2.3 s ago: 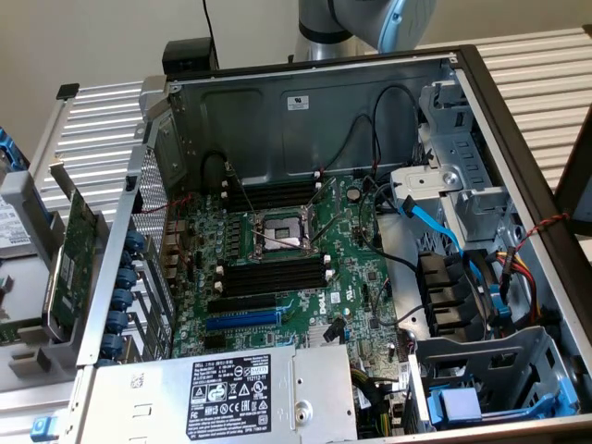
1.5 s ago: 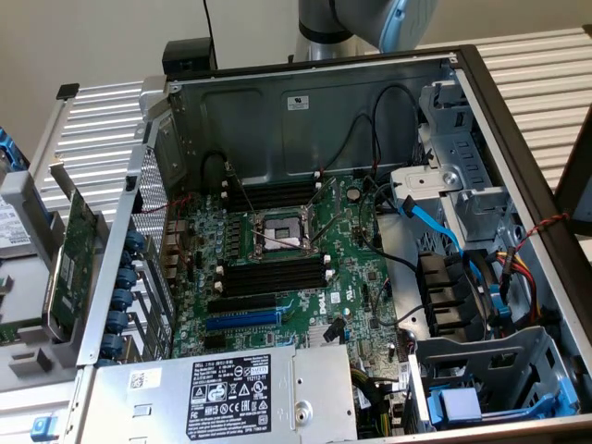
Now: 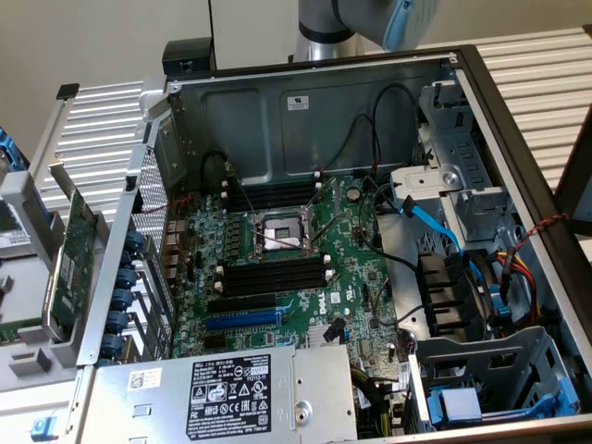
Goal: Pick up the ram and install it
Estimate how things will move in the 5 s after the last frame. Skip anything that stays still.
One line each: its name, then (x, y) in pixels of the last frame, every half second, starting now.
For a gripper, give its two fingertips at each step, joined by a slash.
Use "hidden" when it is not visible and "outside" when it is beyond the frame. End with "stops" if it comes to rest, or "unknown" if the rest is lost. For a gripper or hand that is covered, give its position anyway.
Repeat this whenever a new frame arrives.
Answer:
green RAM stick: hidden hidden hidden hidden (8, 184) (25, 181) (42, 179) (63, 176) (88, 173) (113, 170) (139, 166)
black two-finger gripper: outside outside outside outside (19, 185)/(21, 179) (37, 182)/(40, 177) (56, 180)/(58, 174) (78, 177)/(80, 172) (105, 174)/(107, 168) (132, 170)/(133, 165) (159, 167)/(160, 162)

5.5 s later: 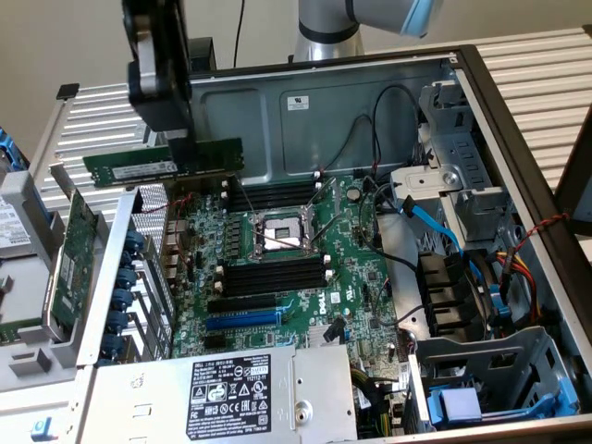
green RAM stick: (164, 163) (185, 156) (207, 148) (218, 136) (228, 126) (237, 118) (241, 114) (245, 112) (250, 112) (254, 111) (259, 110)
black two-finger gripper: (186, 164)/(187, 158) (207, 157)/(208, 151) (228, 149)/(229, 144) (238, 136)/(239, 131) (248, 126)/(248, 120) (258, 118)/(258, 113) (261, 114)/(261, 108) (265, 112)/(265, 106) (269, 111)/(269, 106) (273, 111)/(273, 105) (277, 110)/(277, 105)

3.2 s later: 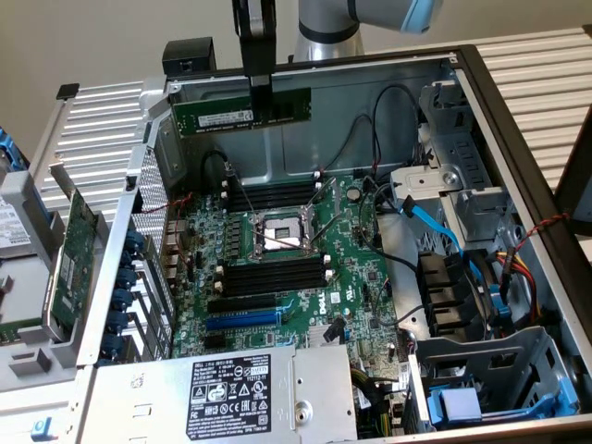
green RAM stick: (242, 113) (247, 112) (252, 111) (256, 111) (261, 110) (263, 110) (265, 111) (266, 114) (266, 115) stops
black two-finger gripper: (263, 112)/(263, 106) (267, 111)/(267, 106) (271, 111)/(271, 105) (274, 111)/(274, 105) (278, 110)/(278, 105) (282, 110)/(282, 105) (283, 111)/(283, 105) (284, 113)/(284, 108) (284, 114)/(284, 109) stops

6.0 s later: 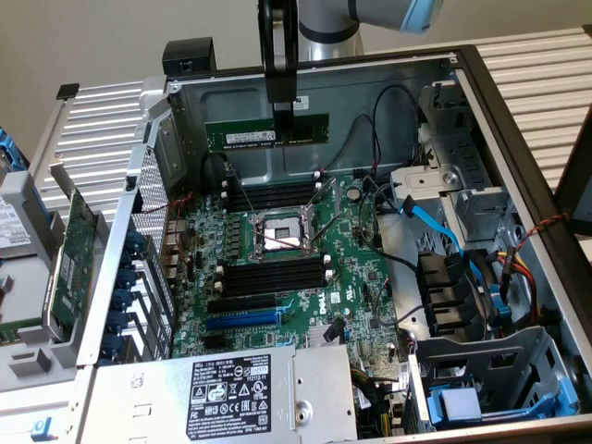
green RAM stick: (267, 132) (267, 137) (267, 141) (265, 145) (266, 154) (266, 163) (267, 170) (267, 176) (267, 181) (267, 185) (267, 189)
black two-finger gripper: (284, 131)/(284, 126) (284, 136)/(284, 130) (283, 140)/(283, 134) (282, 144)/(282, 139) (282, 153)/(282, 147) (283, 162)/(283, 156) (284, 169)/(284, 164) (284, 176)/(284, 170) (284, 180)/(284, 174) (284, 184)/(284, 178) (284, 188)/(284, 182)

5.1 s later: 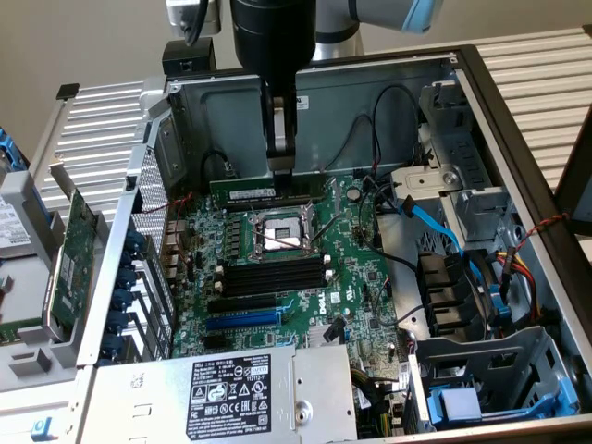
green RAM stick: (267, 190) (268, 194) (269, 199) (270, 205) (270, 211) (271, 218) (271, 222) (271, 226) (270, 229) (270, 233) (271, 236)
black two-finger gripper: (284, 189)/(284, 183) (284, 193)/(284, 188) (285, 198)/(285, 192) (285, 204)/(285, 199) (285, 211)/(285, 205) (286, 217)/(286, 211) (286, 221)/(286, 215) (285, 224)/(285, 219) (285, 228)/(285, 222) (285, 231)/(285, 226) (285, 234)/(285, 229)

